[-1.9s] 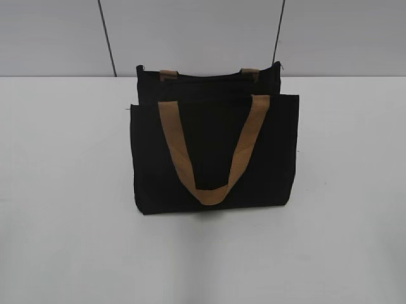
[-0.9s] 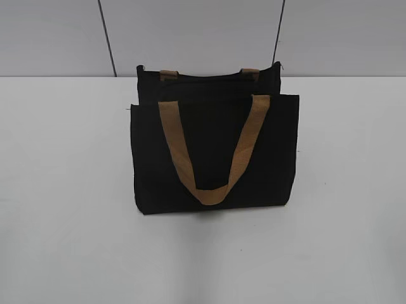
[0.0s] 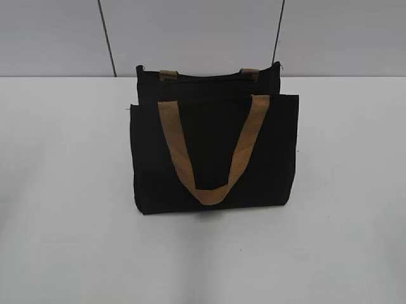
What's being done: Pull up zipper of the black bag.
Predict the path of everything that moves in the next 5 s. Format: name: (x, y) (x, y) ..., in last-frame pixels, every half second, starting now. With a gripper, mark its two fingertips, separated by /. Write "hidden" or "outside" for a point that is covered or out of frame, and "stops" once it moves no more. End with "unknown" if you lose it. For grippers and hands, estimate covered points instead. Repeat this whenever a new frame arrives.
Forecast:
robot's left gripper: outside (11, 74)/(44, 89) (97, 133)/(114, 150) (129, 149)/(143, 166) (150, 140)/(161, 155) (154, 146)/(157, 149) (146, 131)/(147, 132) (116, 74)/(118, 75) stops

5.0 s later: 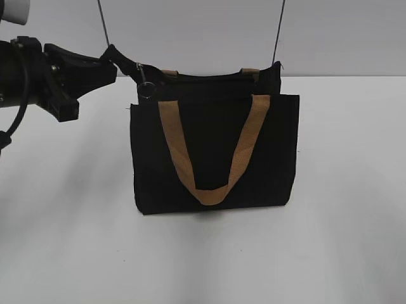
robot's right gripper: outside (316, 116)/(338, 99) (165, 106)/(186, 88) (145, 103)/(165, 87) (141, 109)/(160, 93) (129, 108)/(145, 94) (138, 100)/(147, 94) (141, 98)/(142, 97) (140, 91)/(140, 91) (139, 93)/(143, 91) (138, 94)/(144, 91)

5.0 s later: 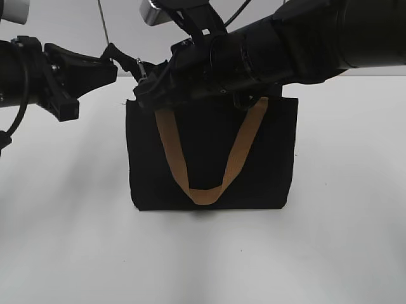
robot's left gripper: (116, 71)/(117, 72) (115, 70)/(116, 71) (115, 70)/(116, 71) (115, 70)/(116, 71) (113, 65)/(114, 66) (98, 46)/(99, 47) (91, 42)/(93, 43) (86, 39)/(88, 40) (84, 36)/(85, 37) (85, 28)/(87, 29) (84, 22)/(85, 23)
robot's right gripper: (138, 94)/(144, 91) (135, 95)/(146, 90) (135, 87)/(145, 82) (140, 85)/(140, 85) (162, 95)/(162, 95) (172, 83)/(172, 83) (194, 84)/(194, 84) (213, 86)/(213, 86) (218, 67)/(218, 67) (220, 55)/(220, 55) (236, 59)/(236, 59)

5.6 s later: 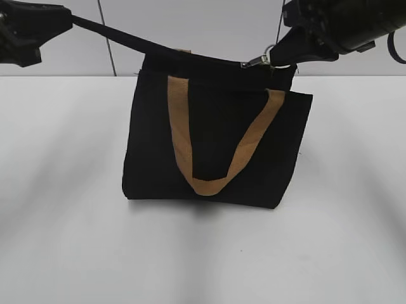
black tote bag with brown handles: (212, 131) (205, 137) (200, 142) stops
robot's left gripper: (66, 16)/(67, 16) (61, 17)/(62, 18) (61, 26)/(64, 28) (27, 35)/(63, 45) outside/(9, 137) outside/(25, 140) outside outside stops
robot's right gripper: (276, 59)/(276, 59) (290, 64)/(290, 64) (253, 60)/(272, 62) (260, 62)/(283, 61) (315, 69)/(340, 66) outside outside outside stops

